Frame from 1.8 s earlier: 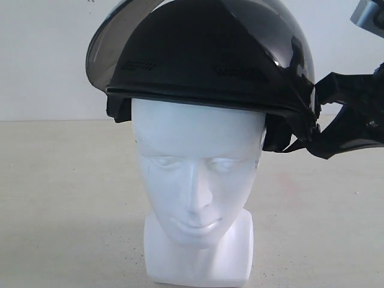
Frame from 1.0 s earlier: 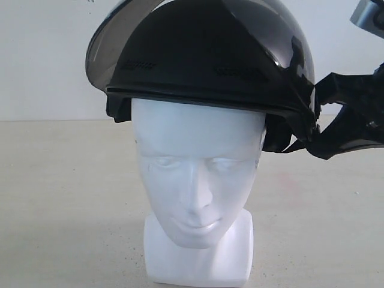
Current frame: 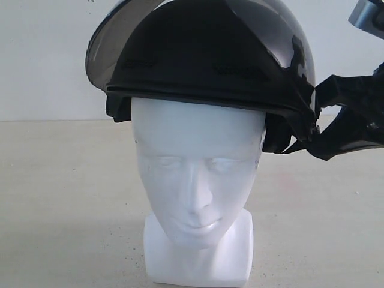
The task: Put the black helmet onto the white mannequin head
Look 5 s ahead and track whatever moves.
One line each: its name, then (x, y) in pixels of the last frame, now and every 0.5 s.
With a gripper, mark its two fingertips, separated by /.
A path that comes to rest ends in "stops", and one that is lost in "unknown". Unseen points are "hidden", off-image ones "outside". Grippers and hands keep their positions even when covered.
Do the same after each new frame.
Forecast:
black helmet with tinted visor: (204, 64) (204, 64) (204, 64) (203, 63) (199, 69) (197, 76) (197, 83) (197, 89) (197, 99) (197, 107) (197, 107)
left gripper: outside outside outside (193, 2)/(193, 0) (191, 5)/(191, 1) (192, 5)/(192, 1) (198, 3)/(198, 0) (206, 2)/(206, 0) (231, 1)/(229, 0) (256, 0)/(251, 0) (266, 5)/(263, 2)
right gripper: (314, 97)/(299, 137) (314, 98)/(298, 139) (315, 99)/(298, 140) (320, 97)/(299, 140) (327, 96)/(300, 147) (332, 89)/(318, 133) (337, 71)/(359, 90) outside outside outside outside

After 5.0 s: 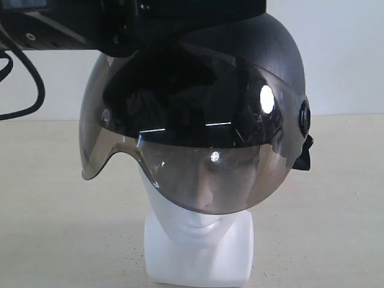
black helmet with tinted visor: (197, 107) (198, 108) (199, 114) (196, 118) (196, 118) (196, 118) (202, 114) (208, 109) (205, 110) stops
left gripper: (266, 5)/(263, 2) (265, 5)/(262, 2) (276, 79)/(273, 76) outside (97, 0)/(94, 0) (120, 66)/(120, 62) (113, 72)/(113, 68) (106, 78)/(106, 74) (104, 76)/(104, 72) (52, 26)/(51, 22) outside
right gripper: outside outside outside outside outside (326, 59)/(319, 85) (322, 49)/(315, 76) (317, 39)/(310, 67) (322, 7)/(311, 35) (348, 0)/(340, 0) outside

